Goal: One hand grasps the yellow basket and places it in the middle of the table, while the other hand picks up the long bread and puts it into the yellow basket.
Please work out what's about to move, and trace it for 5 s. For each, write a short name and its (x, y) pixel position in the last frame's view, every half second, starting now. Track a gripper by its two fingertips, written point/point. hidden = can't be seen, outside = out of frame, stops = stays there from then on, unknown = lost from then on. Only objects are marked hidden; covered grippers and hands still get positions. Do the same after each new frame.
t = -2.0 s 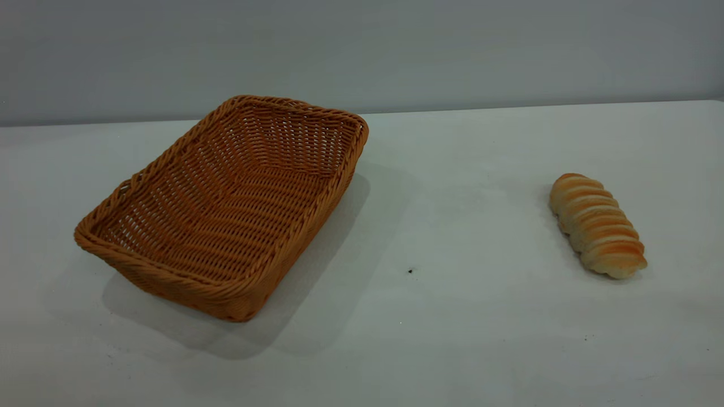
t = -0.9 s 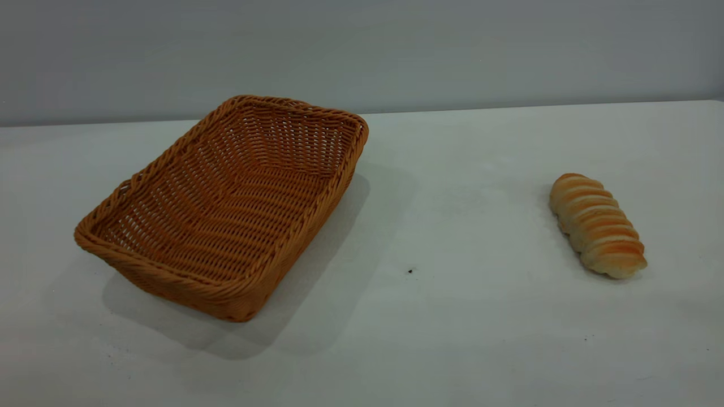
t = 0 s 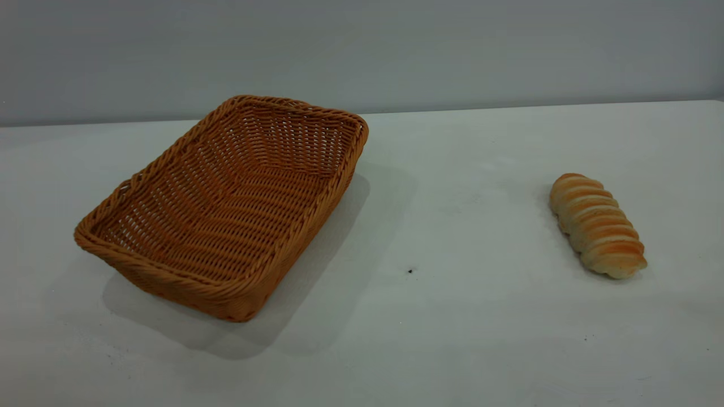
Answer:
yellow-brown wicker basket: (226, 207) (226, 207) (226, 207) (226, 207) (226, 207) (226, 207) (226, 207) (248, 199) (298, 167) (335, 160) (341, 219)
robot's left gripper: outside outside outside outside (36, 277)/(83, 239) (80, 276)/(121, 240) (112, 273)/(149, 239) (157, 280)/(183, 256) (172, 252)/(179, 245) (201, 197)/(209, 192) (192, 213)/(200, 209)

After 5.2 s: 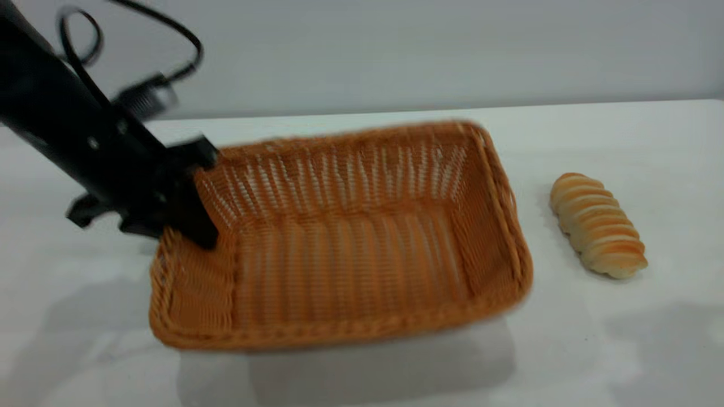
yellow-brown wicker basket: (343, 237) (354, 256) stops
long ridged bread: (597, 225) (597, 225) (597, 225) (597, 225) (597, 225) (597, 225) (597, 226) (607, 216) (620, 140) (544, 131) (416, 190)
robot's left gripper: (203, 244)/(211, 241) (216, 255)/(226, 252) (198, 252)/(247, 237) (180, 163)/(224, 155) (156, 97)/(202, 89) (124, 18)/(172, 7) outside stops
robot's right gripper: outside (718, 97)/outside (675, 114)/outside (615, 202)/(668, 191) (580, 217)/(625, 206) (589, 222)/(632, 212) (587, 232)/(623, 224) (616, 229)/(620, 228) (643, 132)/(647, 131) (531, 106)/(535, 105) (428, 190)/(431, 188)

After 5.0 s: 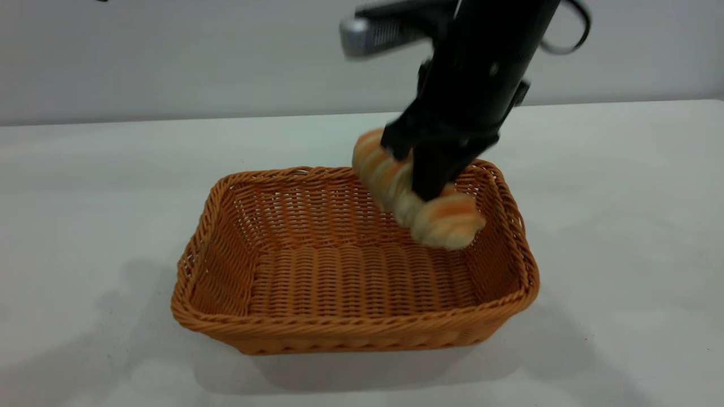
long ridged bread: (416, 190) (431, 258) stops
robot's right gripper: (428, 190)/(431, 188) (412, 227)/(443, 208) (425, 211)/(457, 188) (501, 72)/(531, 55) outside outside outside outside outside outside outside

